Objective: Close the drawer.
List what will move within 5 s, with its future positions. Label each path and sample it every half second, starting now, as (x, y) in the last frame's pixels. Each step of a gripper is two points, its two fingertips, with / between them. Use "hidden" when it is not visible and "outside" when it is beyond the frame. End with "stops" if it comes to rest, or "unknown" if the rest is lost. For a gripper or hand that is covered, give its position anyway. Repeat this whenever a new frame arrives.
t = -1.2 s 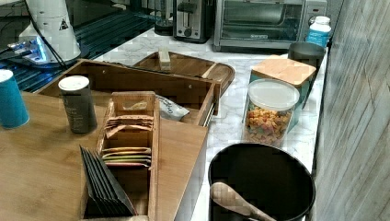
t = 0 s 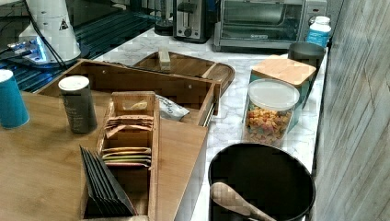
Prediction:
wooden drawer: (133, 98) (133, 98) (131, 99) (128, 104) (125, 108) (122, 111) hidden hidden hidden hidden hidden
black robot gripper: outside outside (172, 64)/(176, 64) (163, 72)/(168, 73) (155, 80)/(160, 81) (146, 88)/(151, 89) (134, 97)/(140, 98) (123, 106)/(130, 107) stops

